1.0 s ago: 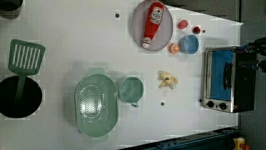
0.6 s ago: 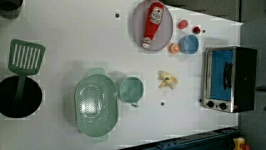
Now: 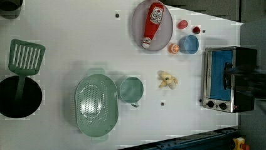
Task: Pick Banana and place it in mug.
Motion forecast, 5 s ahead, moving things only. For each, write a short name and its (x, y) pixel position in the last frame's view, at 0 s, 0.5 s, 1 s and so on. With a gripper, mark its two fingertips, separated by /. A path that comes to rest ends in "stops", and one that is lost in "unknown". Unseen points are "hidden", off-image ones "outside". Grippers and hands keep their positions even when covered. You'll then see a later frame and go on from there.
peeled toy banana: (168, 80) (168, 80) (168, 80) (167, 81) (167, 80) (174, 82) (196, 84) (218, 87) (220, 89) (170, 91) (140, 94)
black robot gripper: (224, 71)/(229, 73) (183, 84)/(187, 82) (172, 80)/(175, 79) (163, 80)/(167, 79) (163, 79)/(166, 78) (171, 80)/(174, 79) (193, 82)/(196, 81) (216, 83)/(219, 82) (218, 85)/(222, 84) (167, 88)/(171, 87) (139, 91)/(144, 89)

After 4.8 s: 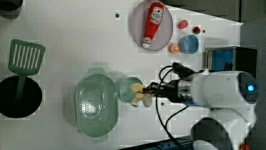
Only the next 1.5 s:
peeled toy banana: (141, 94) (139, 93) (136, 92) (133, 91)
black robot gripper: (139, 92)/(143, 90) (139, 89)/(144, 87) (140, 85)/(144, 84) (140, 82)/(145, 81)

